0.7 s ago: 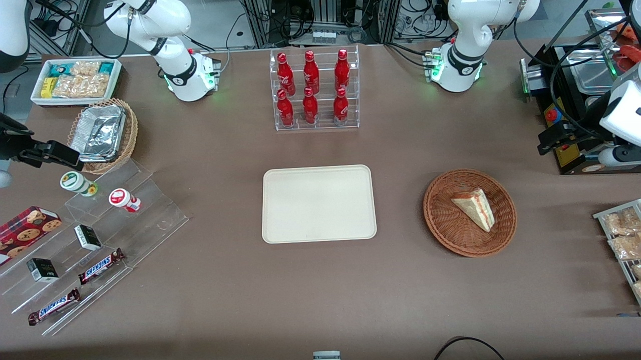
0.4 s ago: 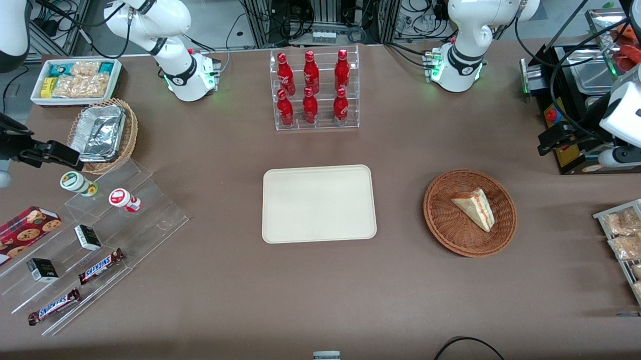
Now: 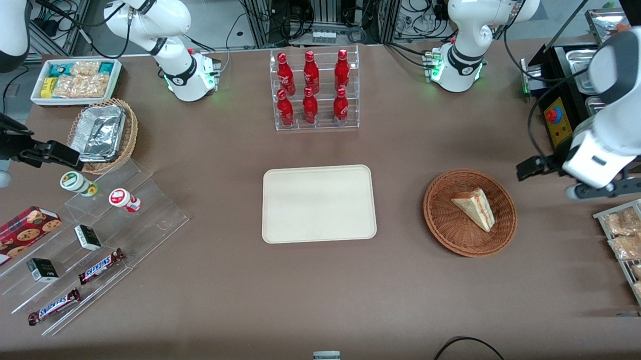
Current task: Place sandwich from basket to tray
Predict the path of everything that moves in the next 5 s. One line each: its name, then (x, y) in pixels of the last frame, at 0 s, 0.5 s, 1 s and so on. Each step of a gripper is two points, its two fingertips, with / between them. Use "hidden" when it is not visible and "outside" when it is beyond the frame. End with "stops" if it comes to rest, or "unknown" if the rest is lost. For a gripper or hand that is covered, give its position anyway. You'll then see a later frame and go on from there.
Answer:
triangular sandwich: (476, 208) (476, 208) (476, 208) (476, 208) (476, 208) (478, 213) (457, 214) (392, 213) (333, 213) (318, 210) (314, 204)
gripper: (521, 177)/(558, 172) (495, 200)/(521, 186) (480, 198)/(502, 183) (472, 205)/(493, 190) (465, 208)/(483, 195) (472, 207)/(479, 202) (466, 200)/(471, 197) (379, 193)/(385, 192) (328, 194)/(333, 194) (314, 193)/(319, 193) (310, 190)/(320, 191)

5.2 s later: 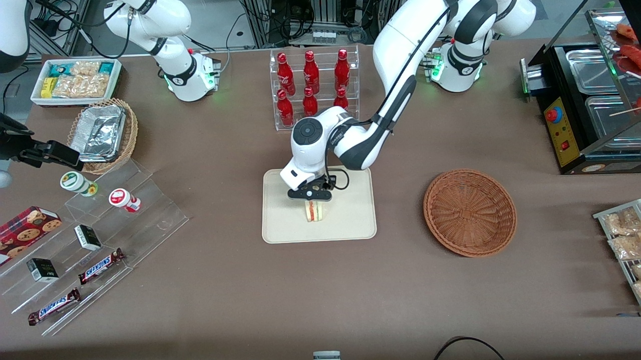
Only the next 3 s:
gripper: (305, 191)/(323, 192) (310, 192)/(340, 191) (382, 189)/(417, 179) (458, 181)/(495, 173) (516, 154)/(556, 152) (527, 148)/(568, 145) unknown

